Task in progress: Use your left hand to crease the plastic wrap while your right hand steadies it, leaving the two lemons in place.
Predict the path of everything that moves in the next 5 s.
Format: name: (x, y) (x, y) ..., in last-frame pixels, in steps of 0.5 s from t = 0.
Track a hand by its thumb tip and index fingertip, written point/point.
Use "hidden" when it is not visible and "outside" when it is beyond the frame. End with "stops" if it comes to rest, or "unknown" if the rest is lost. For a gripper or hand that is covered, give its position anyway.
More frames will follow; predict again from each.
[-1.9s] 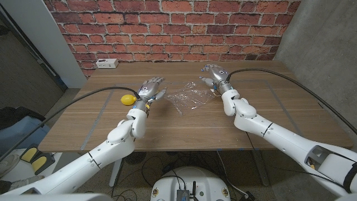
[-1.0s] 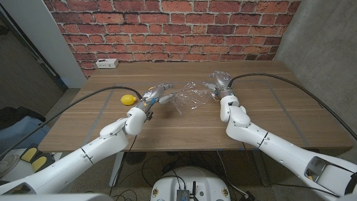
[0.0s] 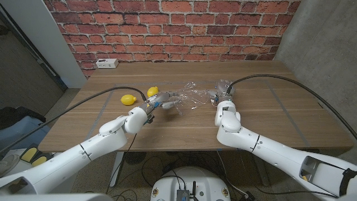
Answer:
left robot hand: (181, 101)/(181, 94) (182, 103)/(183, 96) (183, 103)/(184, 97) (184, 104)/(185, 99) (184, 105)/(185, 100) (185, 106)/(186, 101) stops
right robot hand: (207, 92)/(215, 87) (208, 95)/(216, 90) (208, 96)/(215, 91) (208, 97)/(215, 91) (208, 97)/(213, 90) (207, 96)/(209, 88) (204, 93)/(204, 86) (201, 91)/(201, 84) (197, 90)/(197, 85) (194, 91)/(192, 87) (192, 93)/(190, 90)

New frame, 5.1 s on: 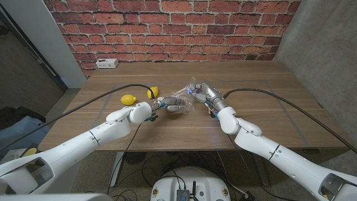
clear plastic wrap: (184, 97) (183, 97) (182, 97) (180, 97) (179, 98) (179, 99) (178, 100) (178, 102) (178, 104) stops
left robot hand: (187, 107)/(187, 103) (187, 106)/(186, 102) (186, 106)/(184, 101) (183, 105)/(180, 98) (178, 102)/(176, 96) (174, 97)/(173, 95) (171, 93)/(173, 94) (171, 91)/(174, 93) (171, 88)/(174, 94) (173, 86)/(172, 95) (174, 85)/(171, 95)
right robot hand: (191, 93)/(189, 90) (189, 94)/(186, 91) (186, 96)/(181, 93) (184, 97)/(179, 94) (183, 98)/(178, 95) (181, 101)/(176, 98) (178, 104)/(174, 103) (177, 108)/(173, 107) (175, 111)/(172, 110) (173, 113)/(171, 111) (173, 107)/(172, 104)

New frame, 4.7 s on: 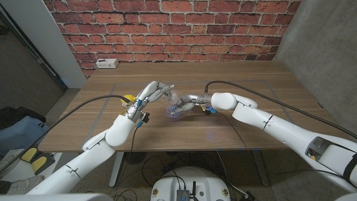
right robot hand: (172, 113)/(171, 111) (173, 103)/(173, 100) (173, 97)/(175, 94) (173, 94)/(175, 92) (170, 95)/(173, 92) (166, 98)/(169, 94) (164, 101)/(167, 98) (164, 103)/(166, 101) (171, 104)/(167, 100) (174, 100)/(167, 91) (172, 100)/(165, 90)

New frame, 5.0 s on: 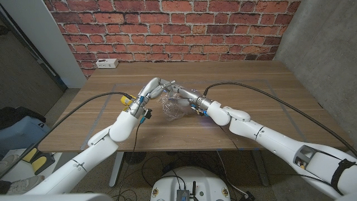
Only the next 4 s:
left robot hand: (175, 81)/(171, 92) (174, 80)/(172, 92) (174, 79)/(172, 92) (174, 79)/(173, 92) (174, 79)/(173, 92) (172, 78)/(173, 89) (169, 78)/(173, 80) (166, 78)/(170, 74) (164, 78)/(166, 70)
right robot hand: (172, 100)/(165, 90) (171, 104)/(165, 95) (171, 107)/(165, 99) (170, 109)/(165, 101) (171, 108)/(164, 101) (174, 99)/(166, 90) (172, 90)/(169, 83) (176, 83)/(176, 78) (183, 78)/(183, 74)

